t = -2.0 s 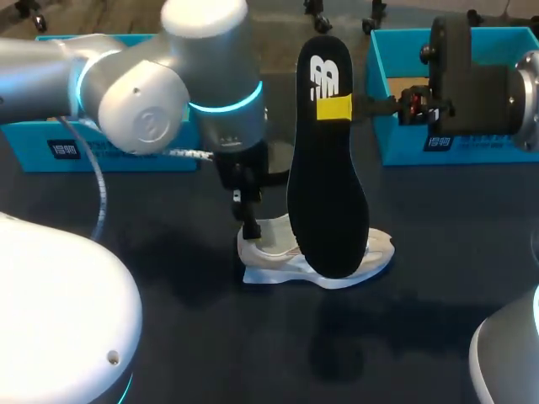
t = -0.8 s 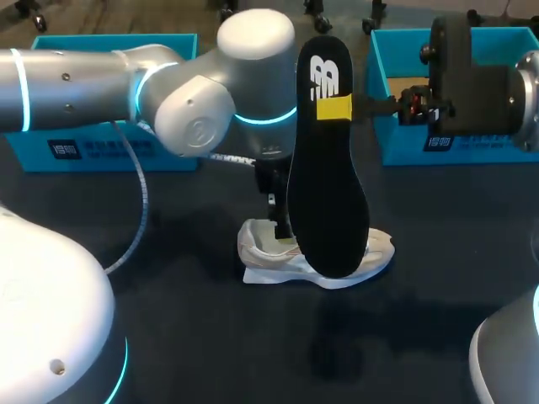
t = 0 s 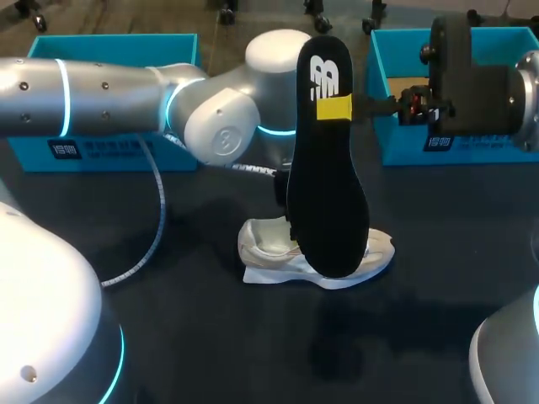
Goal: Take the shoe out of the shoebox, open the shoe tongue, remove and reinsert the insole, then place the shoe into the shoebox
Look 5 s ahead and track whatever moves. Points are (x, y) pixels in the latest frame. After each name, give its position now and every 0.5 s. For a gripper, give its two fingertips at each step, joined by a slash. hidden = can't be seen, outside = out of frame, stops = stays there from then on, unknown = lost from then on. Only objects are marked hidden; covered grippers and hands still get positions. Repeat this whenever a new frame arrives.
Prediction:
white and beige sneaker: (313, 251) (316, 252) (299, 247) (286, 239) (277, 237) (278, 238) (283, 240) (285, 246) stops
black insole with blue underside: (327, 161) (327, 161) (327, 161) (327, 161) (327, 161) (327, 161) (327, 161) (327, 161) (327, 161) (327, 161) (334, 152)
robot's left gripper: (298, 232)/(299, 244) (302, 239)/(301, 240) (292, 231)/(291, 232) (285, 225)/(283, 225) (289, 224)/(288, 224) (300, 239)/(298, 239) (299, 233)/(297, 233) (298, 237)/(296, 236) (314, 241)/(290, 235) (329, 224)/(287, 218) (339, 198)/(295, 198)
robot's right gripper: (317, 112)/(317, 112) (317, 112)/(317, 112) (317, 112)/(317, 112) (317, 112)/(317, 112) (317, 112)/(317, 112) (317, 112)/(317, 112) (317, 112)/(317, 112) (317, 112)/(317, 112) (317, 112)/(317, 112) (317, 112)/(317, 112) (328, 97)/(328, 97)

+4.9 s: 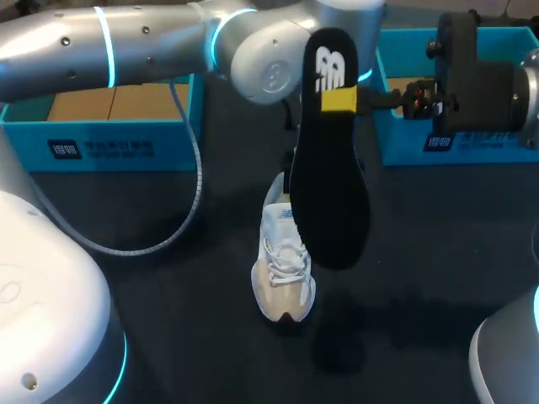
black insole with blue underside: (329, 153) (354, 149) (371, 157) (371, 163) (371, 161) (368, 160) (358, 140) (341, 125) (318, 115) (294, 109) (286, 107)
robot's left gripper: (339, 204)/(295, 202) (336, 176)/(291, 180) (329, 157)/(283, 165) (319, 147)/(277, 161) (309, 128)/(276, 151) (293, 116)/(270, 147) (273, 116)/(258, 149) (269, 112)/(260, 146) (270, 94)/(265, 129) (289, 92)/(285, 119) (294, 103)/(294, 106)
robot's right gripper: (323, 101)/(323, 101) (357, 95)/(357, 95) (383, 96)/(383, 97) (386, 103)/(386, 104) (386, 98)/(386, 99) (382, 103)/(381, 104) (368, 87)/(368, 88) (345, 71)/(345, 73) (313, 72)/(313, 74) (292, 62)/(292, 64) (285, 62)/(285, 69)

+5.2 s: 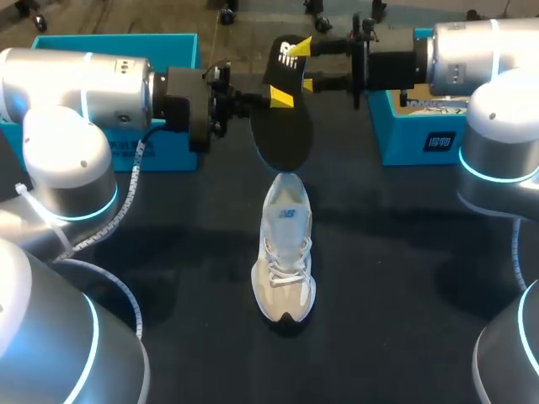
black insole with blue underside: (283, 106) (272, 114) (264, 118) (259, 119) (259, 119) (264, 113) (269, 102) (274, 93) (279, 96) (278, 110) (282, 128)
robot's left gripper: (292, 104)/(291, 107) (281, 107)/(281, 110) (273, 112)/(273, 114) (269, 111)/(269, 113) (269, 111)/(269, 113) (275, 103)/(274, 106) (276, 100)/(275, 104) (281, 98)/(281, 101) (286, 101)/(286, 103) (286, 108)/(286, 107) (291, 118)/(291, 116)
robot's right gripper: (290, 54)/(292, 75) (314, 47)/(319, 95) (343, 64)/(343, 105) (368, 74)/(366, 114) (377, 78)/(378, 117) (377, 78)/(378, 117) (377, 77)/(378, 117) (377, 77)/(378, 117) (377, 77)/(378, 117) (376, 80)/(378, 119) (369, 76)/(381, 114)

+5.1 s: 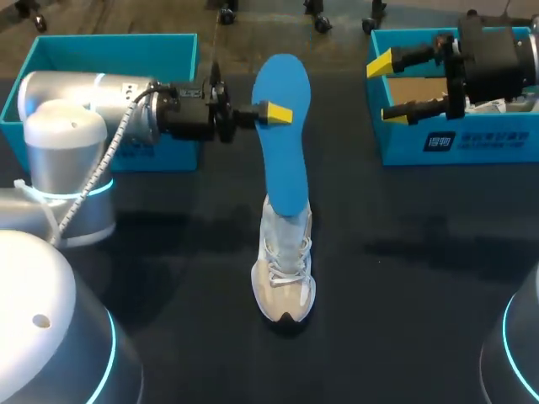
black insole with blue underside: (283, 131) (290, 129) (294, 128) stops
robot's left gripper: (291, 119)/(291, 117) (297, 118)/(297, 116) (303, 110)/(302, 108) stops
robot's right gripper: (367, 75)/(381, 114) (349, 57)/(378, 96) (331, 41)/(374, 76) (310, 34)/(363, 63) (290, 30)/(352, 45) (294, 33)/(360, 35) (287, 42)/(351, 35) (292, 42)/(356, 41) (323, 45)/(385, 52) (343, 52)/(399, 67) (357, 62)/(405, 85)

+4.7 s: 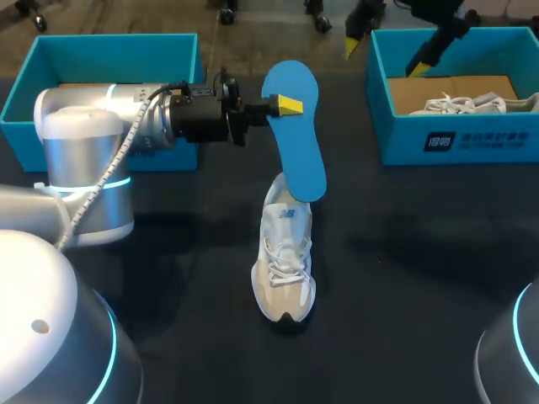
black insole with blue underside: (295, 128) (295, 128) (295, 127) (293, 124) (288, 114) (283, 93) (282, 77) (280, 65) (283, 63) (285, 71) (292, 88)
robot's left gripper: (302, 111)/(302, 108) (302, 111)/(302, 108) (302, 111)/(302, 108) (302, 110)/(302, 108) (295, 99)/(294, 98) (291, 88)/(291, 88) (291, 86)/(291, 87) (289, 75)/(288, 77) (292, 70)/(291, 73) (294, 75)/(293, 79) (296, 95)/(296, 97)
robot's right gripper: (350, 58)/(403, 76) (362, 64)/(404, 90) (372, 80)/(402, 111) (379, 96)/(395, 129) (382, 106)/(383, 140) (385, 112)/(378, 146) (384, 110)/(377, 144) (385, 110)/(378, 144) (384, 110)/(377, 144) (383, 111)/(376, 144) (372, 111)/(367, 146)

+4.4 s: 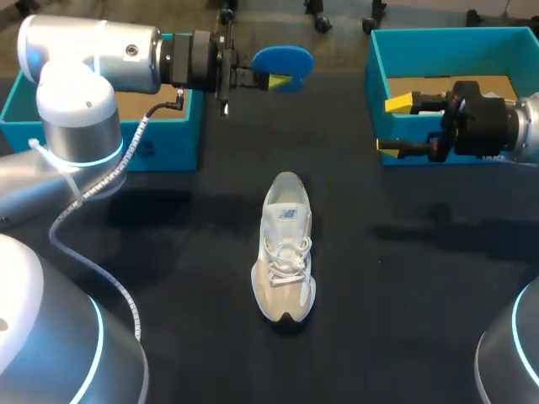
black insole with blue underside: (284, 68) (291, 84) (298, 101) (307, 114) (324, 116) (335, 118) (337, 117) (337, 119) (340, 119) (341, 108) (338, 100)
robot's left gripper: (292, 73)/(291, 77) (296, 90)/(296, 93) (300, 100)/(300, 102) (317, 111)/(317, 113) (336, 114)/(336, 116) (344, 112)/(344, 114) (346, 112)/(346, 114) (340, 95)/(338, 119) (310, 84)/(306, 126) (281, 95)/(275, 143) (269, 111)/(260, 157)
robot's right gripper: (385, 110)/(377, 143) (375, 110)/(369, 145) (365, 108)/(361, 143) (354, 110)/(352, 140) (345, 118)/(343, 138) (337, 122)/(336, 135) (332, 128)/(332, 130) (330, 130)/(330, 132) (334, 130)/(334, 132) (335, 126)/(335, 127) (329, 129)/(329, 129)

